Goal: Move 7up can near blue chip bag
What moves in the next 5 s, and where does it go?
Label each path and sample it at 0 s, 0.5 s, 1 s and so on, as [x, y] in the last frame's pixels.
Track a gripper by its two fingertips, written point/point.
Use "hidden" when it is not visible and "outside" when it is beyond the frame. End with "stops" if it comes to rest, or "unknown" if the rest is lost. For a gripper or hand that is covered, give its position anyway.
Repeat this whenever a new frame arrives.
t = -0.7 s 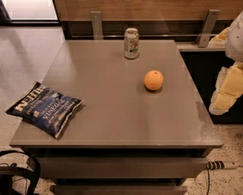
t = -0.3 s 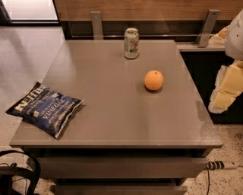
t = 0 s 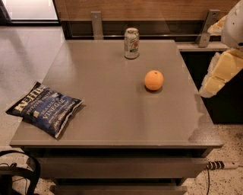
robot gripper with yellow fingers: [204, 94]/[209, 30] [185, 61]/[207, 10] [171, 46]/[199, 3] [160, 40]/[189, 3] [146, 37]/[174, 6] [137, 39]/[163, 13] [130, 41]/[155, 21] [126, 43]/[148, 27] [125, 44]/[142, 32] [123, 44]/[136, 35] [124, 44]/[133, 36]

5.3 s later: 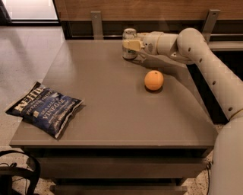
silver 7up can: [130, 44] [130, 40] [131, 29] [129, 26] [120, 35] [108, 56] [95, 77] [94, 80] [90, 87] [91, 95] [97, 101]
robot gripper with yellow fingers: [124, 43]/[130, 36] [123, 40]/[130, 32] [124, 29]/[131, 21] [121, 25]/[129, 16] [111, 35]/[121, 24] [98, 57]/[109, 44] [85, 80]/[96, 64] [83, 83]/[94, 67] [80, 91]/[92, 73] [80, 99]/[91, 81] [86, 105]/[97, 87]

